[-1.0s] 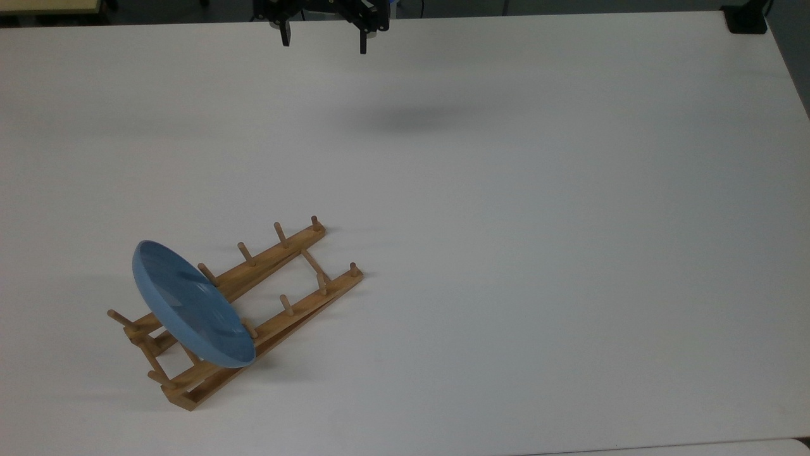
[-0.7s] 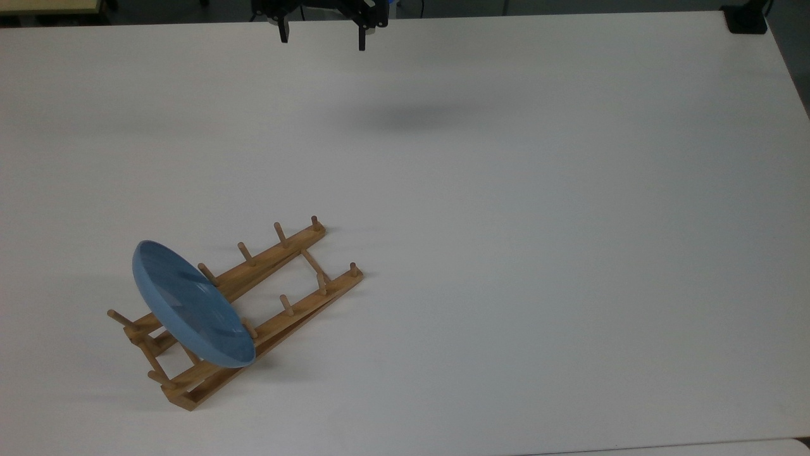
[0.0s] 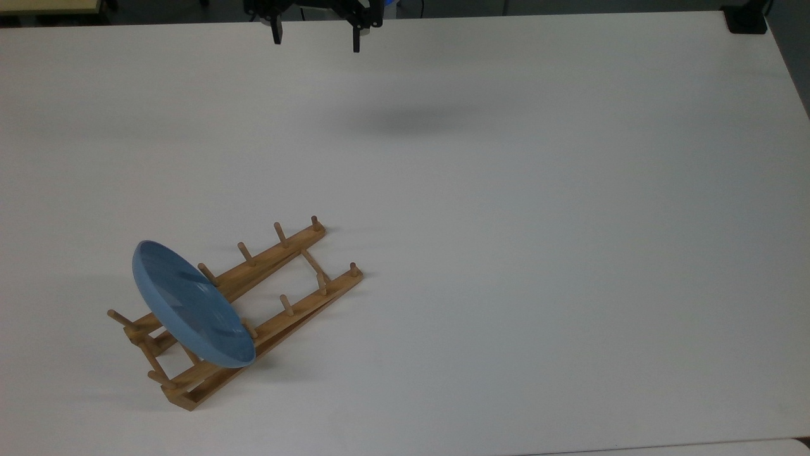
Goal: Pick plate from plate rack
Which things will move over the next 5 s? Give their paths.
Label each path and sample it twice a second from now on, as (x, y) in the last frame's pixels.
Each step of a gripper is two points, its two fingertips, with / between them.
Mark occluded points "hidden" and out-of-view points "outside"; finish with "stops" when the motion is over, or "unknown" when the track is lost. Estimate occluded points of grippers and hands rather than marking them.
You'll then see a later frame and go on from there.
blue plate: (194, 304) (194, 304) (194, 304) (194, 304) (194, 304) (193, 304) (183, 304) (167, 305) (155, 276) (238, 257) (319, 178)
gripper: (281, 41)/(353, 48) (212, 109)/(292, 114) (126, 195)/(199, 206) (118, 248)/(176, 257) (126, 258)/(157, 263) (124, 259)/(146, 262) (121, 258)/(131, 259) (93, 244)/(98, 245) (63, 206)/(67, 207) (159, 210)/(163, 211) (255, 162)/(258, 162)

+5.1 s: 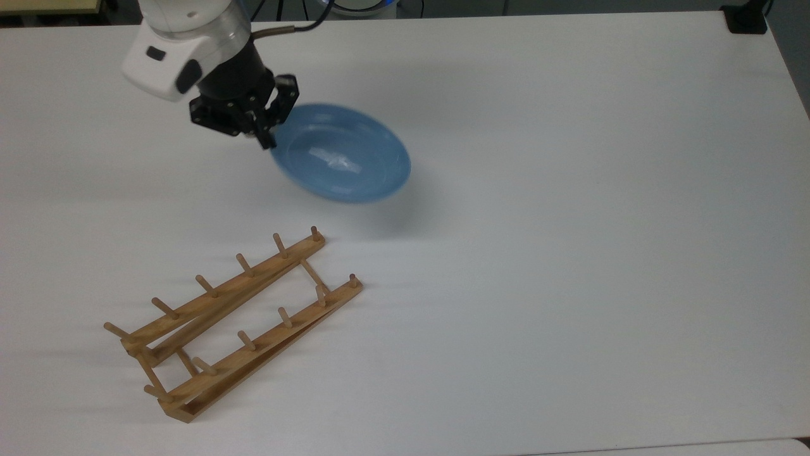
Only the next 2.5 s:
blue plate: (339, 153) (366, 106) (372, 112) (372, 122) stops
gripper: (269, 142)/(272, 141) (308, 121)/(310, 119) (328, 142)/(330, 140) (324, 158)/(336, 145) (286, 142)/(337, 109) (277, 72)/(345, 62)

